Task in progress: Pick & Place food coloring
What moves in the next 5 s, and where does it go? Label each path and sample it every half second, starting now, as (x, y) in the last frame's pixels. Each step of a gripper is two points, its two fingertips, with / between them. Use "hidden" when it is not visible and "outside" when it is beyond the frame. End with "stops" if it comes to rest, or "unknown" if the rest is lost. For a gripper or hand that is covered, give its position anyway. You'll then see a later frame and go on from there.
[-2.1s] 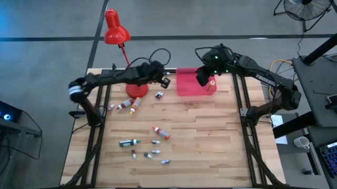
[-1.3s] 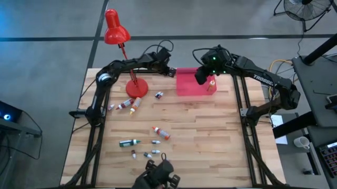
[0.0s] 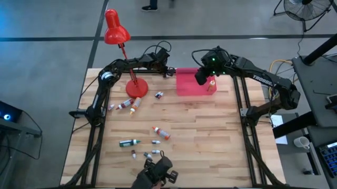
small blue food coloring bottle: hidden hidden (174, 85) hidden hidden (173, 81) (173, 81) (173, 81) hidden (164, 83) (165, 88)
robot's left gripper: (165, 72)/(165, 72) (166, 78)/(166, 78) (169, 79)/(170, 80) (171, 83)/(175, 85) (172, 83)/(176, 85) (171, 84)/(174, 87) (172, 85)/(174, 86) (166, 85)/(168, 87) (163, 84)/(164, 86) (163, 82)/(163, 84) (164, 90)/(165, 91)
robot's right gripper: (198, 71)/(200, 70) (198, 72)/(200, 71) (198, 73)/(200, 71) (200, 73)/(201, 71) (200, 73)/(201, 72) (200, 73)/(202, 72) (200, 74)/(202, 72) (200, 74)/(202, 72) (200, 73)/(201, 72) (190, 80)/(190, 78) (177, 86)/(177, 81)

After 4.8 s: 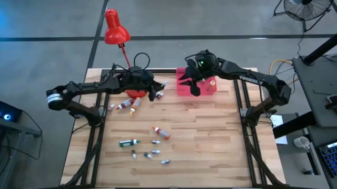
small blue food coloring bottle: (163, 85) (167, 93) (170, 98) (171, 97) (171, 97) (171, 97) (172, 96) (171, 96) (171, 96) hidden hidden
robot's left gripper: (163, 85)/(164, 86) (167, 92)/(168, 94) (170, 97)/(171, 98) (171, 96)/(171, 98) (171, 96)/(171, 98) (170, 96)/(171, 98) (171, 96)/(171, 98) (171, 96)/(171, 98) (167, 93)/(169, 98) (157, 101)/(161, 106) (146, 103)/(150, 107)
robot's right gripper: (180, 84)/(179, 80) (176, 94)/(174, 86) (176, 99)/(173, 91) (175, 102)/(172, 94) (174, 100)/(172, 94) (174, 99)/(172, 95) (174, 97)/(173, 94) (174, 97)/(173, 95) (174, 94)/(174, 92) (188, 77)/(189, 76) (184, 75)/(185, 74)

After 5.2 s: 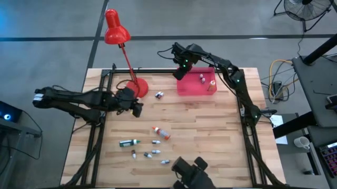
robot's left gripper: (139, 99)/(143, 102) (130, 92)/(134, 96) (130, 95)/(135, 99) (132, 95)/(136, 98) (133, 94)/(137, 98) (133, 97)/(138, 100) (126, 103)/(131, 105) (123, 104)/(129, 106) (131, 107)/(134, 111) (133, 113)/(136, 117) (138, 106)/(141, 110)
robot's right gripper: (182, 74)/(184, 73) (184, 75)/(185, 74) (186, 74)/(187, 73) (186, 75)/(189, 72) (185, 74)/(189, 70) (173, 81)/(173, 75) (171, 94)/(169, 89) (168, 89)/(167, 83) (161, 96)/(158, 92) (161, 94)/(159, 89) (169, 97)/(169, 93)

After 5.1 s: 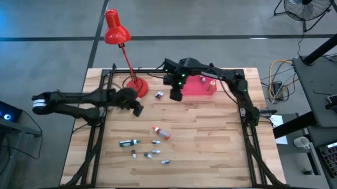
small green food coloring bottle: (157, 94) (157, 94) hidden hidden hidden hidden hidden hidden hidden (174, 88) (177, 87)
robot's left gripper: (140, 102)/(144, 106) (152, 94)/(156, 97) (156, 90)/(159, 93) (155, 92)/(157, 94) (156, 91)/(159, 93) (156, 93)/(159, 96) (157, 94)/(158, 95) (166, 91)/(167, 93) (171, 87)/(171, 88) (175, 87)/(175, 88) (178, 85)/(178, 86)
robot's right gripper: (172, 97)/(173, 93) (187, 97)/(188, 93) (190, 96)/(191, 92) (187, 93)/(189, 90) (186, 90)/(188, 87) (186, 90)/(188, 87) (186, 90)/(188, 87) (186, 91)/(187, 87) (180, 85)/(181, 80) (180, 88)/(180, 81) (181, 90)/(181, 83)

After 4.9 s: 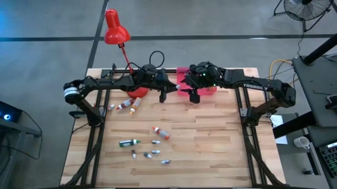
robot's left gripper: (177, 86)/(177, 87) (179, 86)/(179, 88) (180, 87)/(181, 89) (180, 87)/(180, 89) (181, 89)/(181, 91) (181, 89)/(181, 90) (181, 89)/(181, 90) (182, 88)/(182, 91) (174, 88)/(175, 92) (168, 91)/(169, 95) (159, 91)/(161, 94)
robot's right gripper: (181, 90)/(181, 83) (181, 91)/(181, 84) (181, 92)/(181, 85) (182, 91)/(182, 88) (182, 91)/(182, 88) (182, 92)/(182, 88) (182, 91)/(182, 89) (182, 91)/(182, 89) (189, 82)/(189, 80) (191, 79)/(193, 78) (190, 77)/(191, 76)

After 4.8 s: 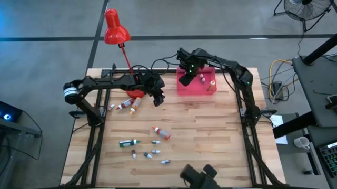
small red food coloring bottle: hidden (162, 97) (162, 97) (162, 97) (162, 97) hidden hidden hidden hidden (171, 91) (175, 90)
robot's left gripper: (163, 92)/(165, 96) (153, 90)/(155, 93) (149, 90)/(152, 94) (149, 89)/(151, 93) (154, 93)/(157, 95) (158, 96)/(161, 98) (160, 97)/(163, 98) (159, 96)/(163, 98) (161, 97)/(162, 97) (170, 92)/(171, 93) (176, 88)/(177, 89)
robot's right gripper: (189, 80)/(191, 78) (191, 75)/(193, 74) (192, 75)/(194, 73) (192, 72)/(195, 69) (197, 71)/(201, 67) (205, 75)/(210, 72) (211, 82)/(216, 79) (208, 83)/(213, 80) (206, 82)/(210, 79) (198, 87)/(198, 82) (185, 87)/(184, 80)

